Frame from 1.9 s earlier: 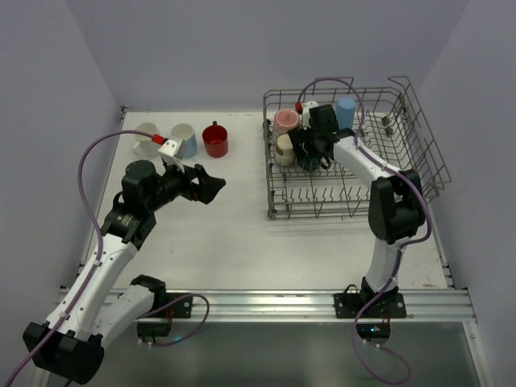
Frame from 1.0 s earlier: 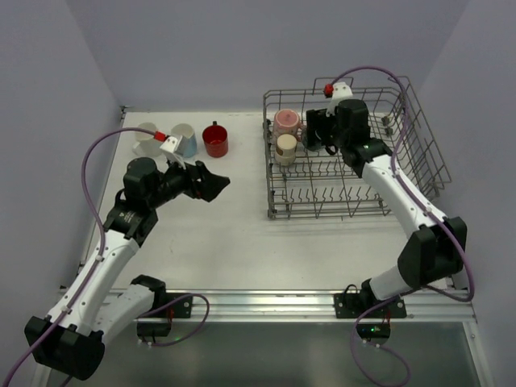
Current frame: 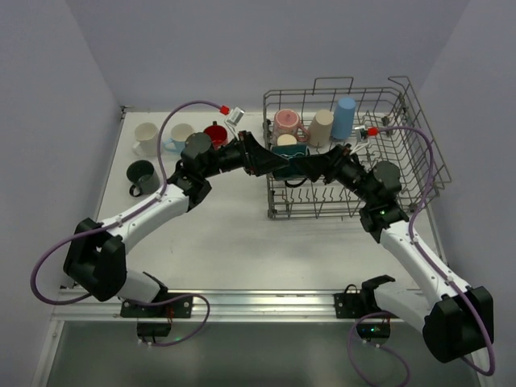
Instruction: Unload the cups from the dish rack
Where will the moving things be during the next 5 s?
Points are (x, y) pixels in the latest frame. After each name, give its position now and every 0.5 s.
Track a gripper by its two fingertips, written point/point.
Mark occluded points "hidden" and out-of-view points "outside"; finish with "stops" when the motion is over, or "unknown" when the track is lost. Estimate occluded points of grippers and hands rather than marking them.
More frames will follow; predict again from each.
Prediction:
dark teal mug: (290, 163) (288, 162) (235, 152) (183, 171) (181, 186) (178, 180) (177, 179) (177, 179) hidden hidden hidden
small cream cup with brown band: (285, 150) (285, 150) (285, 150) (285, 150) (285, 150) (285, 150) (285, 150) (285, 150) (285, 150) (285, 150) (276, 156)
robot's left gripper: (281, 158)/(288, 161) (286, 160)/(287, 161) (249, 140)/(249, 140) (191, 165)/(192, 165) (193, 179)/(193, 179) (180, 171)/(195, 172) (182, 151)/(208, 150) (189, 166)/(214, 174) (194, 168)/(218, 177) (195, 168)/(219, 177) (215, 169)/(233, 177)
robot's right gripper: (293, 158)/(304, 156) (292, 159)/(298, 157) (291, 159)/(297, 159) (288, 165)/(298, 165) (287, 173)/(299, 172) (288, 166)/(305, 165) (293, 154)/(313, 153) (285, 146)/(307, 144) (277, 146)/(300, 142) (277, 146)/(296, 142) (286, 125)/(306, 124)

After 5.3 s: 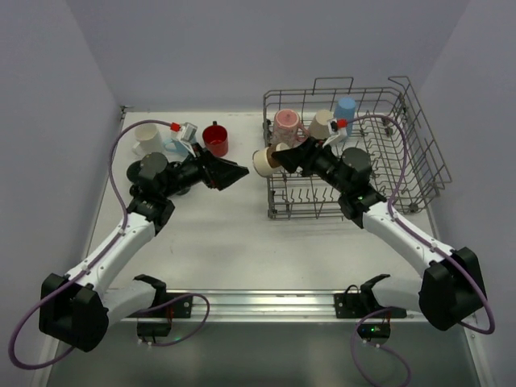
small cream cup with brown band: (270, 160) (264, 166) (260, 161) (240, 148) (219, 156) (205, 173) stops
robot's left gripper: (237, 164)/(247, 170) (250, 167)/(255, 169) (255, 168)/(255, 168) (240, 136)/(241, 136) (218, 173)/(219, 173) (214, 176)/(215, 177) (204, 172)/(217, 175) (211, 144)/(236, 149) (188, 165)/(217, 175) (193, 172)/(221, 181) (194, 172)/(222, 182)
robot's right gripper: (274, 153)/(286, 153) (272, 161)/(277, 159) (269, 160)/(272, 160) (273, 171)/(284, 172) (285, 178)/(302, 177) (285, 180)/(303, 178) (286, 178)/(304, 177) (284, 156)/(309, 154) (278, 133)/(304, 123) (275, 129)/(299, 116) (276, 127)/(299, 114)

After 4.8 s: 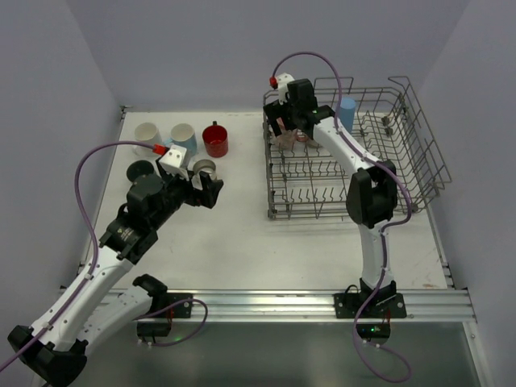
pink patterned mug: (287, 129) (285, 129) (284, 128) (284, 127) (286, 125) (290, 116) (287, 140) (280, 146) (277, 143) (254, 145) (238, 144)
robot's left gripper: (194, 172)/(222, 181) (195, 172)/(222, 182) (197, 173)/(224, 183) (197, 173)/(224, 183) (201, 174)/(227, 184) (229, 163)/(250, 172) (257, 156)/(271, 159) (265, 149)/(274, 151) (270, 146)/(270, 146) (254, 154)/(254, 154) (236, 148)/(237, 148)
robot's right gripper: (276, 127)/(299, 115) (276, 126)/(298, 114) (272, 125)/(295, 117) (272, 122)/(294, 117) (277, 118)/(300, 115) (285, 98)/(310, 99) (293, 130)/(305, 138) (289, 135)/(292, 143) (288, 133)/(287, 140) (277, 146)/(277, 151) (279, 146)/(278, 151)

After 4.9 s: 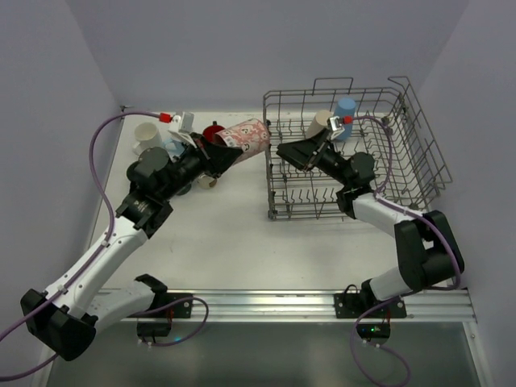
pink patterned mug: (243, 142) (221, 152) (235, 156) (241, 163) stops
beige tumbler: (320, 128) (320, 128) (320, 128) (320, 128) (320, 128) (320, 128) (320, 128) (320, 128) (320, 128) (324, 121) (303, 133)
robot's left gripper: (239, 147)/(239, 148) (227, 153)/(228, 153) (243, 160)/(244, 160) (249, 164)/(250, 165) (249, 171)/(250, 171) (240, 161)/(257, 170) (233, 133)/(261, 143) (185, 159)/(216, 170) (186, 169)/(216, 179) (192, 170)/(222, 181) (224, 159)/(247, 171)
robot's right gripper: (279, 145)/(277, 151) (289, 145)/(301, 145) (303, 149)/(322, 147) (307, 150)/(327, 148) (309, 150)/(331, 149) (318, 142)/(344, 145) (322, 128)/(348, 134) (316, 115)/(343, 120) (313, 119)/(335, 122) (319, 110)/(338, 113) (319, 110)/(335, 113)

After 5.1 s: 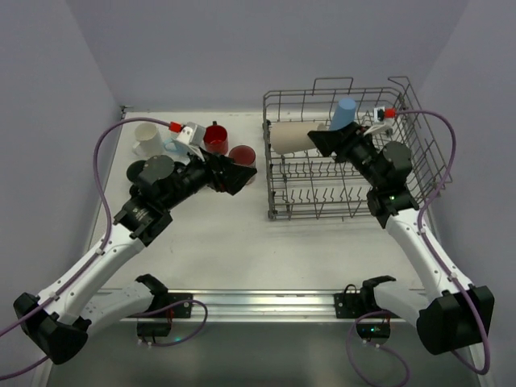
beige tumbler: (297, 137) (282, 160) (261, 156) (219, 147) (204, 189) (206, 200) stops
robot's left gripper: (234, 159)/(255, 168) (258, 161)/(271, 161) (266, 157)/(266, 157) (221, 149)/(222, 149) (211, 194)/(211, 195) (217, 204)/(218, 204) (214, 200)/(225, 206) (198, 177)/(227, 187) (181, 164)/(212, 175) (186, 166)/(216, 177) (188, 166)/(219, 177)
robot's right gripper: (311, 131)/(322, 133) (303, 154)/(304, 153) (298, 156)/(298, 157) (299, 161)/(308, 161) (302, 162)/(318, 162) (304, 163)/(320, 163) (307, 160)/(326, 161) (322, 131)/(349, 136) (333, 108)/(361, 113) (335, 100)/(361, 103) (337, 104)/(355, 106)

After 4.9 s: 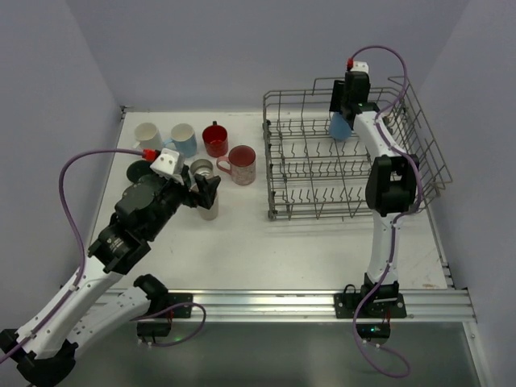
blue tumbler: (343, 119) (349, 95) (326, 111) (301, 155) (286, 165) (269, 148) (204, 131) (195, 167) (199, 183) (203, 195) (204, 200)
robot's left gripper: (188, 166)/(219, 177) (191, 166)/(221, 177) (216, 157)/(241, 168) (257, 162)/(270, 160) (271, 167)/(275, 165) (268, 159)/(269, 159) (212, 144)/(215, 144) (205, 171)/(208, 172) (208, 188)/(210, 189) (208, 198)/(216, 201) (198, 173)/(228, 185)
robot's right gripper: (337, 105)/(355, 106) (343, 92)/(363, 94) (340, 95)/(353, 98) (321, 143)/(322, 141) (304, 151)/(304, 150) (295, 153)/(296, 152) (294, 166)/(303, 164) (291, 173)/(304, 171) (291, 174)/(304, 173) stops

